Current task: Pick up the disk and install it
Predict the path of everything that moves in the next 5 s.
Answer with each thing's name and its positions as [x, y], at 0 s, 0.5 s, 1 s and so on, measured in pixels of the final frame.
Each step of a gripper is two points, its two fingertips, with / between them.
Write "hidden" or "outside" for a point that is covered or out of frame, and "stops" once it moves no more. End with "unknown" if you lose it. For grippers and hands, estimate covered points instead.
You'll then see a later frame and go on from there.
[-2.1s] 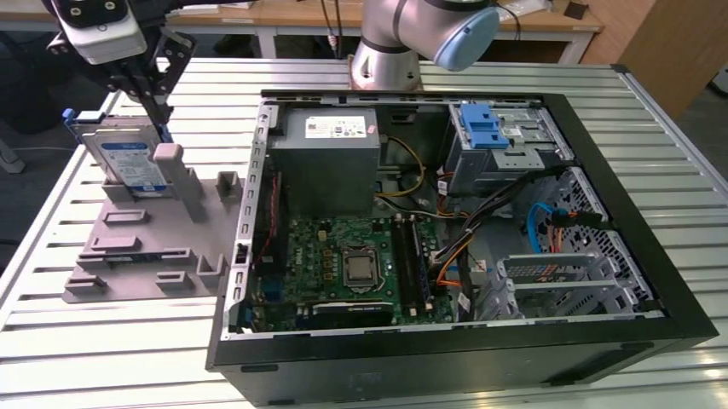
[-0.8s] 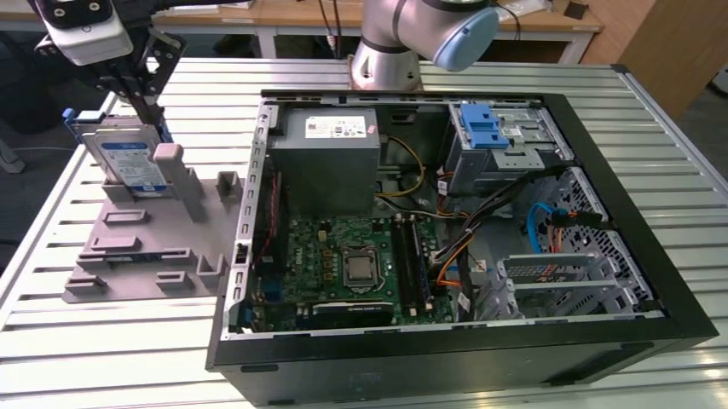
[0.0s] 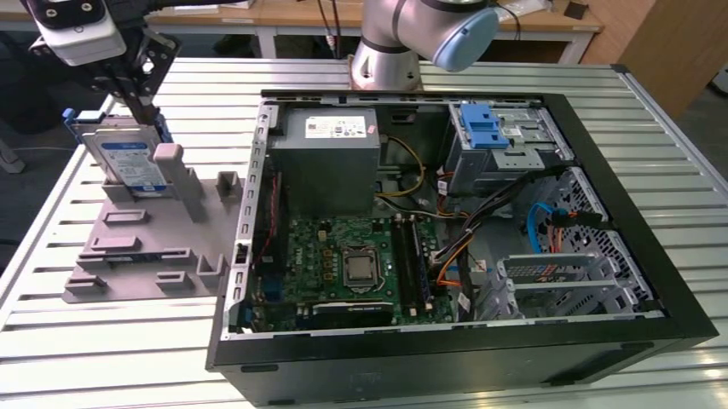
black robot gripper: [146, 124]/[151, 122] [141, 124]/[147, 122] [136, 124]/[142, 122] [133, 124]/[139, 122] [130, 125]/[135, 123] [126, 125]/[132, 123] [123, 125]/[128, 123] [117, 125]/[123, 122] [110, 124]/[115, 122] [104, 123]/[109, 120] [98, 121]/[104, 119]

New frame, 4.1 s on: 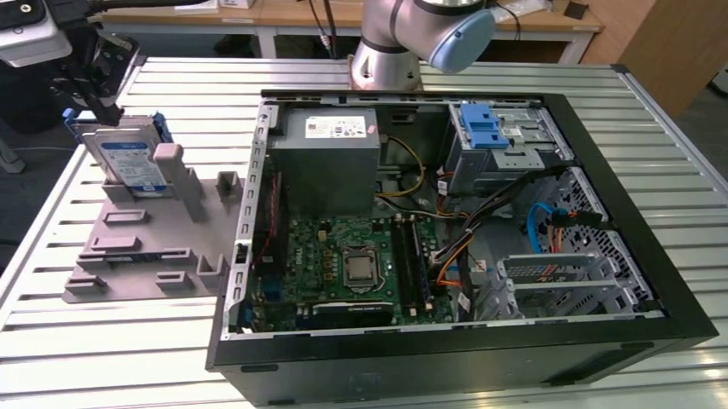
black robot gripper: [108, 124]/[114, 122] [103, 122]/[108, 120] [97, 121]/[103, 119] [92, 120]/[98, 117] [86, 118]/[92, 116] [81, 117]/[87, 114] [76, 115]/[82, 113] [74, 112]/[79, 110] stops

